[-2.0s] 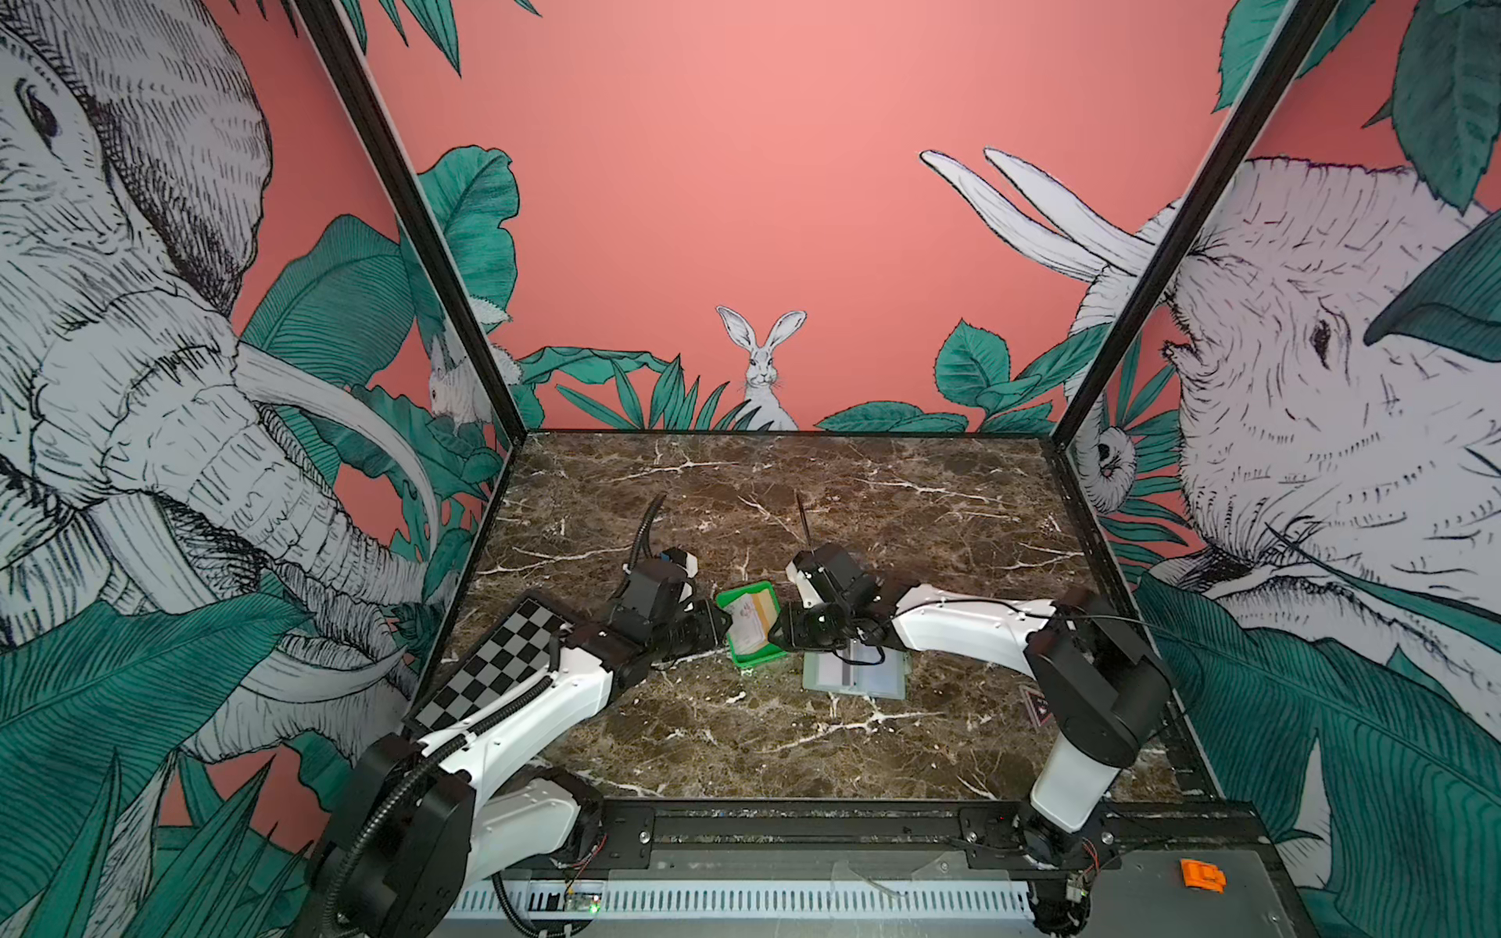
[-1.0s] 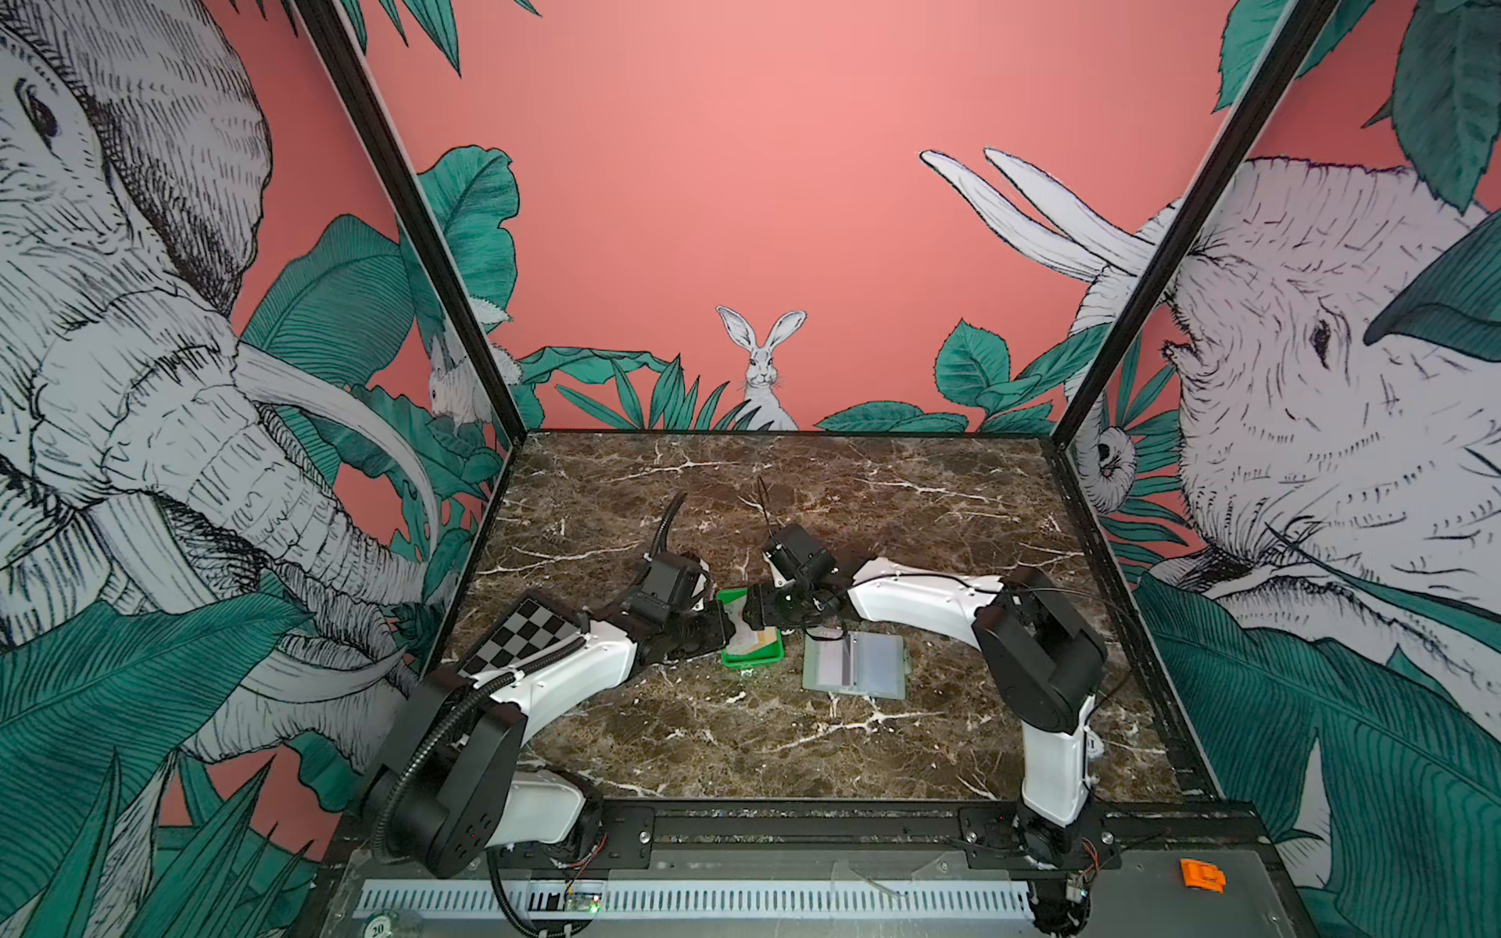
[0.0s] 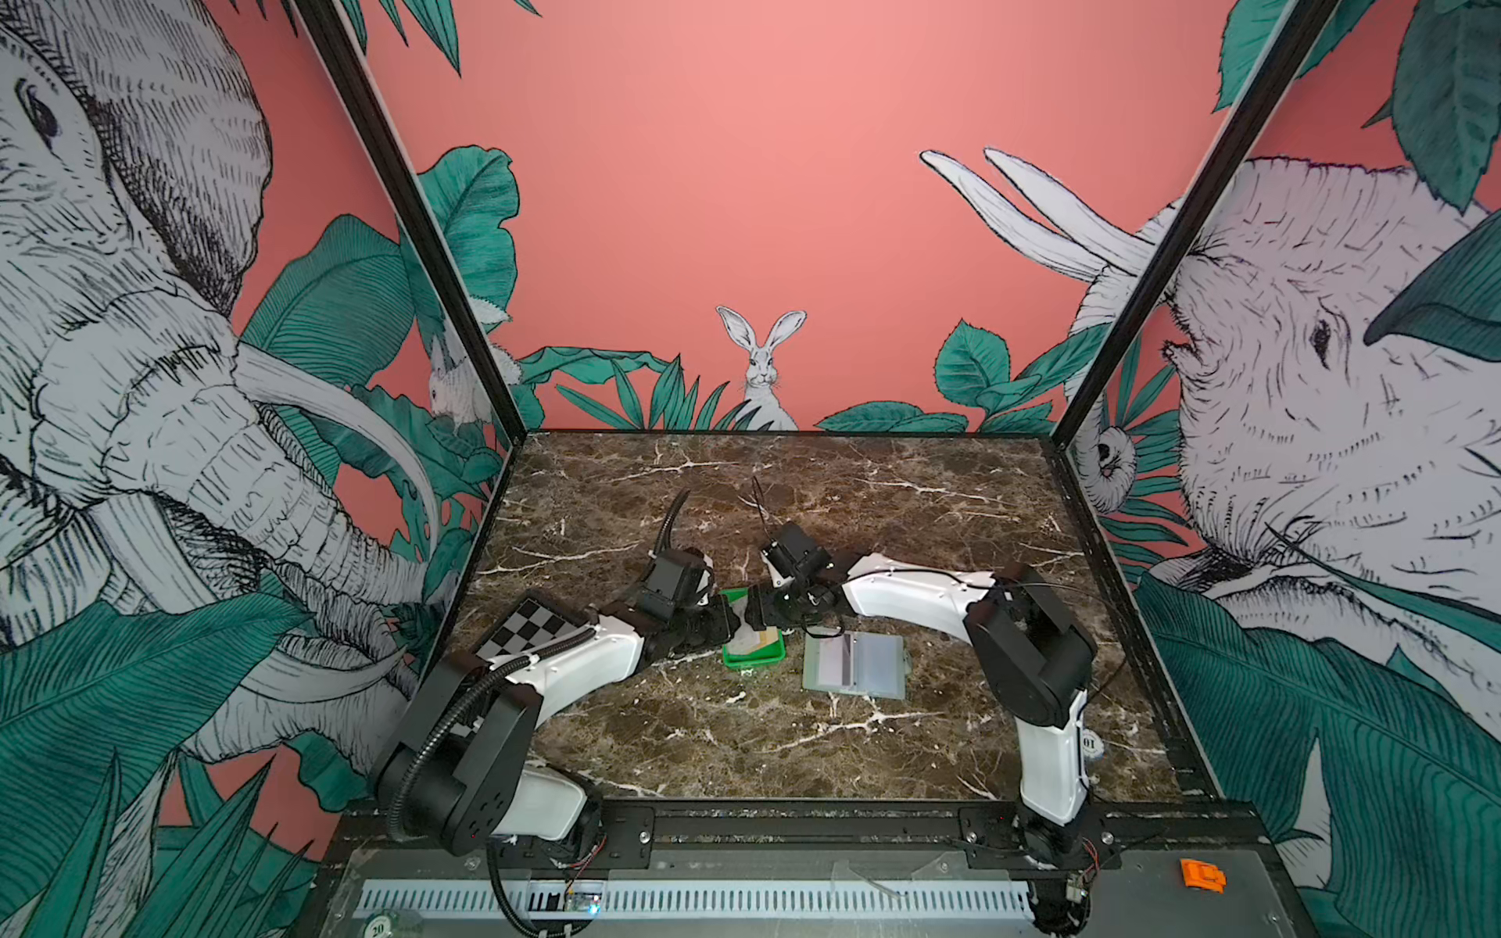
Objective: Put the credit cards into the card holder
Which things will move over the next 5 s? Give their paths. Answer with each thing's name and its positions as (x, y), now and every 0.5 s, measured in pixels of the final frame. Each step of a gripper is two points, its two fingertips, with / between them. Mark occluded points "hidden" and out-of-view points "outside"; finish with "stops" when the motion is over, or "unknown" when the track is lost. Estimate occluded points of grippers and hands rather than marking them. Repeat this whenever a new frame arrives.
pale pink credit card: (743, 626) (748, 626) (750, 624) (750, 624) (751, 624) (753, 624) (758, 621) (788, 614) (814, 612) (833, 610) (826, 612)
robot's left gripper: (733, 624)/(738, 623) (735, 627)/(741, 625) (741, 630)/(747, 627) (741, 630)/(748, 627) (744, 628)/(750, 626) (748, 625)/(754, 623) (752, 620)/(759, 618) (761, 609)/(768, 608) (796, 615)/(802, 615) (811, 614)/(815, 614) (817, 612)/(817, 612)
robot's right gripper: (743, 614)/(773, 615) (750, 611)/(781, 612) (758, 609)/(784, 610) (754, 615)/(761, 616) (752, 618)/(754, 618) (751, 618)/(755, 619) (756, 616)/(756, 616) (793, 615)/(793, 615) (836, 619)/(837, 619) stops

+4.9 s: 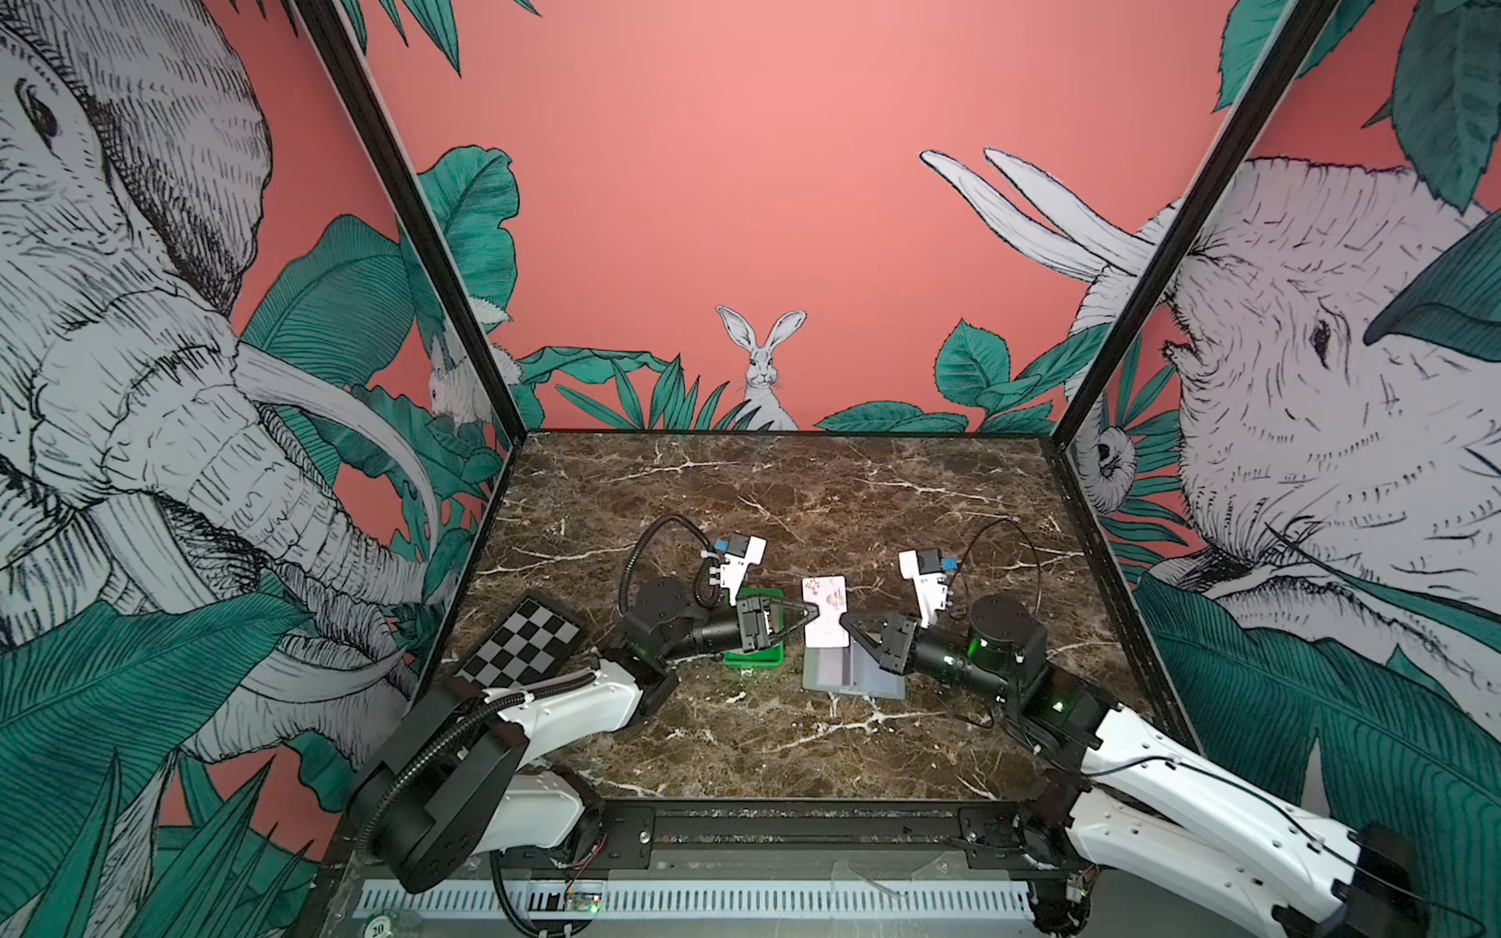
pale pink credit card: (826, 612) (830, 612) (837, 624) (840, 632) (843, 640) (845, 645) (846, 645) (845, 649) stops
robot's left gripper: (816, 612)/(818, 612) (820, 611)/(820, 611) (829, 620)/(829, 620) (828, 618)/(828, 618) (838, 628)/(838, 628) (842, 638)/(842, 638) (846, 637)/(846, 637) (844, 646)/(844, 646) stops
robot's right gripper: (842, 621)/(842, 621) (863, 632)/(870, 633) (892, 630)/(905, 631) (892, 657)/(907, 658) (906, 683)/(915, 686) (898, 692)/(904, 694) stops

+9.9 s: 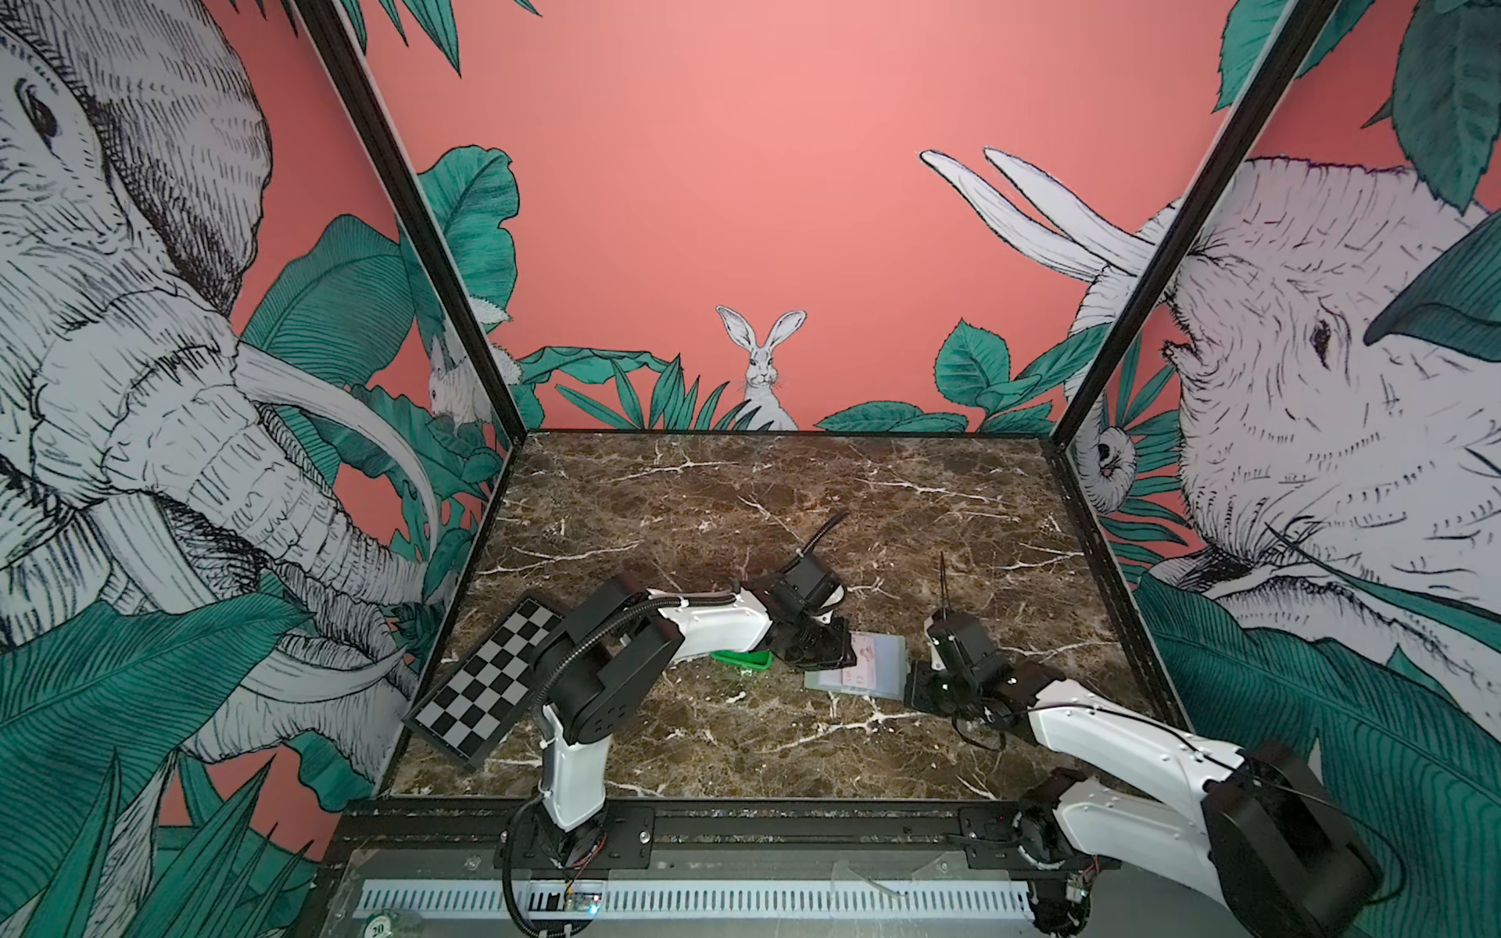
robot's left gripper: (845, 664)/(856, 663) (852, 660)/(863, 659) (862, 662)/(873, 662) (867, 663)/(878, 662) (868, 663)/(879, 663) (858, 657)/(872, 657) (828, 626)/(844, 624) (806, 626)/(820, 625) (846, 643)/(855, 643) (853, 648)/(858, 648) (855, 652)/(855, 652)
robot's right gripper: (901, 688)/(902, 688) (901, 689)/(902, 689) (901, 689)/(901, 689) (901, 688)/(901, 688) (903, 688)/(903, 688) (903, 685)/(903, 685) (896, 664)/(896, 664) (892, 654)/(892, 654) stops

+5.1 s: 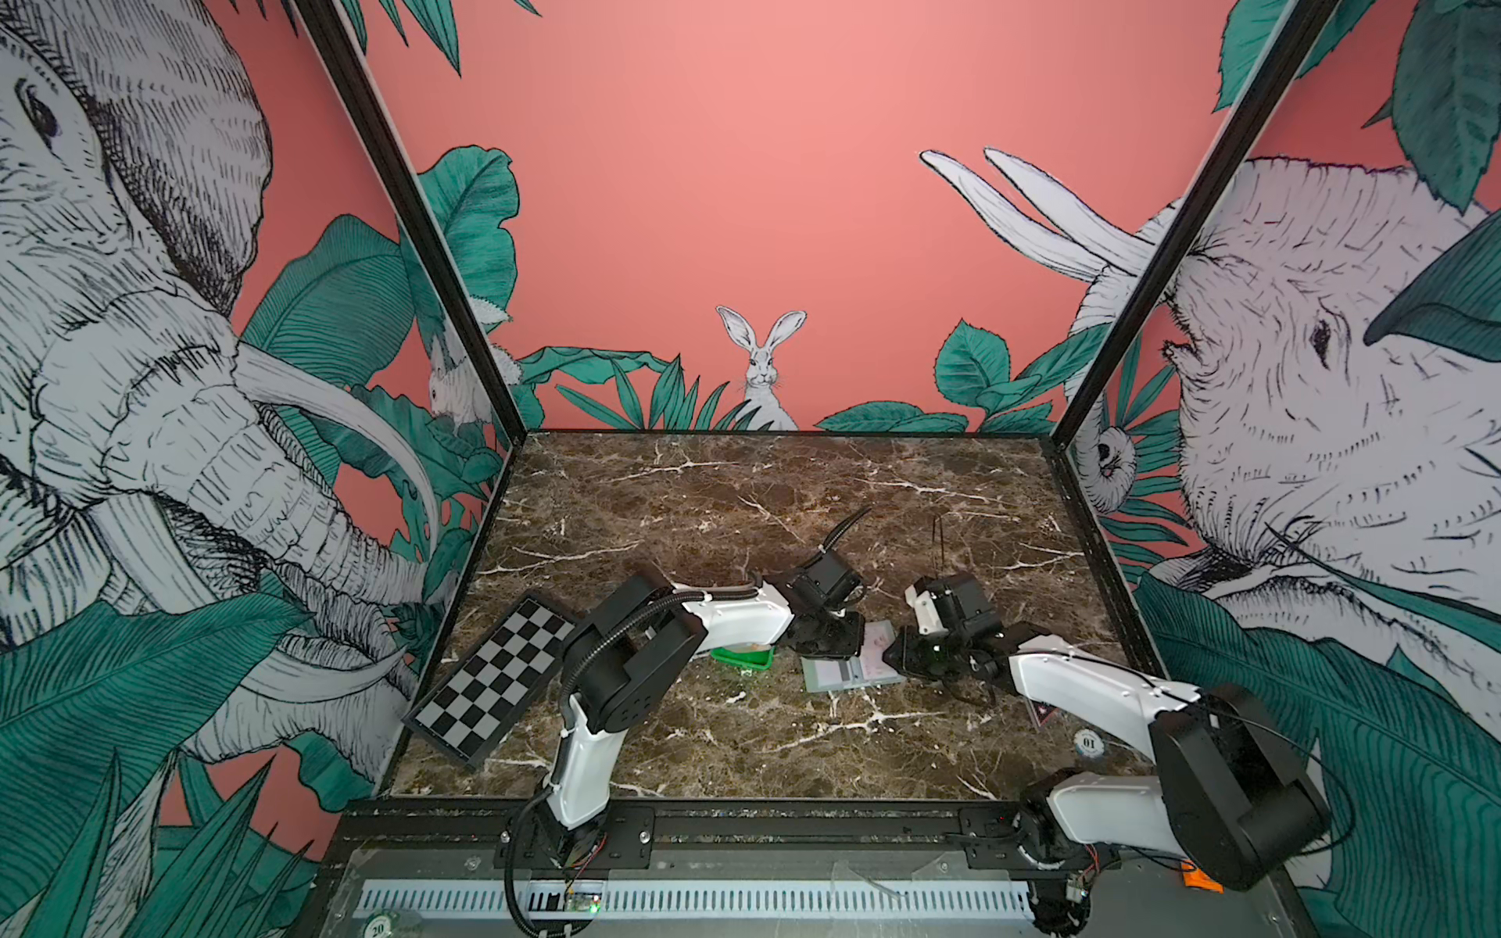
pale pink credit card: (875, 652) (881, 652) (882, 652) (882, 650) (879, 650) (874, 647) (864, 646) (850, 646) (844, 645) stops
robot's right gripper: (880, 657)/(886, 659) (892, 662)/(898, 665) (888, 663)/(894, 666) (889, 657)/(894, 658) (883, 658)/(889, 659) (875, 651)/(880, 652) (861, 646)/(868, 647) (843, 648)/(854, 649) (832, 648)/(855, 650) (830, 655)/(861, 657) (840, 664)/(873, 665)

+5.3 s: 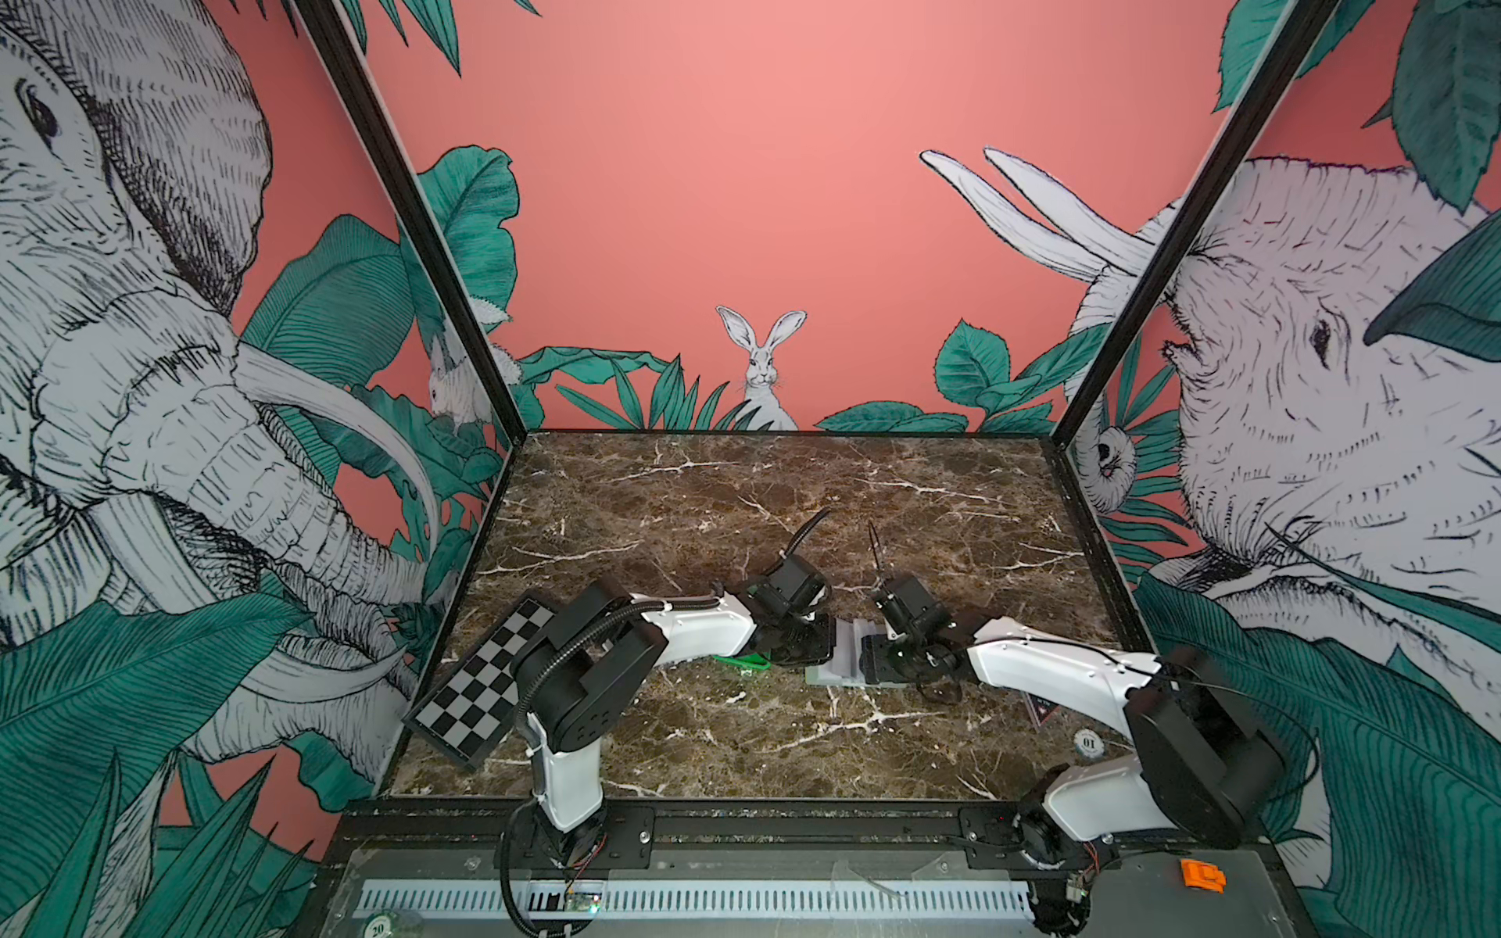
robot's left gripper: (834, 655)/(835, 655) (827, 643)/(828, 643) (793, 627)/(797, 626) (791, 639)/(795, 639) (794, 635)/(798, 635) (794, 635)/(798, 635) (786, 634)/(790, 634) (741, 620)/(746, 618) (722, 629)/(730, 626) stops
robot's right gripper: (856, 665)/(890, 667) (885, 653)/(920, 656) (870, 649)/(896, 650) (871, 659)/(891, 662) (867, 661)/(883, 666) (862, 649)/(874, 653) (898, 656)/(912, 660) (828, 629)/(849, 630) (767, 623)/(792, 627) (738, 603)/(762, 606) (731, 606)/(764, 608)

